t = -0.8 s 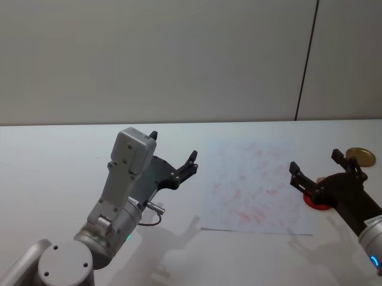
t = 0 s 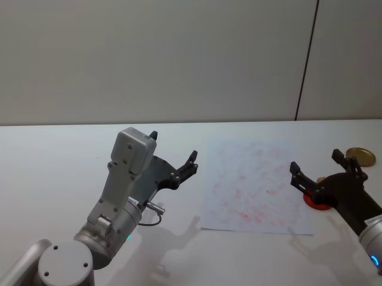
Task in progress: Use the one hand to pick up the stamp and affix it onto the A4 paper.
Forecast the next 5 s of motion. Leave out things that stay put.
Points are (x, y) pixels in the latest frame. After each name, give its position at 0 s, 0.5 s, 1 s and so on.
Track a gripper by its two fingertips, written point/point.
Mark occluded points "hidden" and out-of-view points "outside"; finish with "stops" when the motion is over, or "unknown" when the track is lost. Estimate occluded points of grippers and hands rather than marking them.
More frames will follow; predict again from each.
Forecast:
wooden block stamp: (328, 189) (328, 189) (328, 189) (328, 189) (328, 189) (328, 189) (323, 177) (301, 166) (277, 167) (263, 178) (259, 185)
robot's right gripper: (293, 168)/(333, 155) (302, 170)/(339, 159) (310, 177)/(345, 166) (311, 187)/(345, 177) (313, 192)/(340, 184) (320, 194)/(331, 191) (322, 185)/(329, 183) (296, 169)/(303, 166) (272, 173)/(279, 170) (260, 185)/(267, 181) (254, 193)/(261, 190)

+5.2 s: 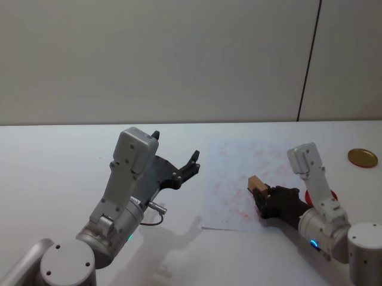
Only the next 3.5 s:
wooden block stamp: (258, 187) (258, 187) (264, 157) (290, 157) (316, 157) (325, 177) (326, 184) (326, 189)
robot's right gripper: (254, 194)/(260, 191) (254, 193)/(260, 189) (261, 162)/(268, 159) (286, 153)/(294, 150) (312, 165)/(320, 162) (321, 183)/(328, 181) (322, 194)/(329, 192) (315, 191)/(337, 184)

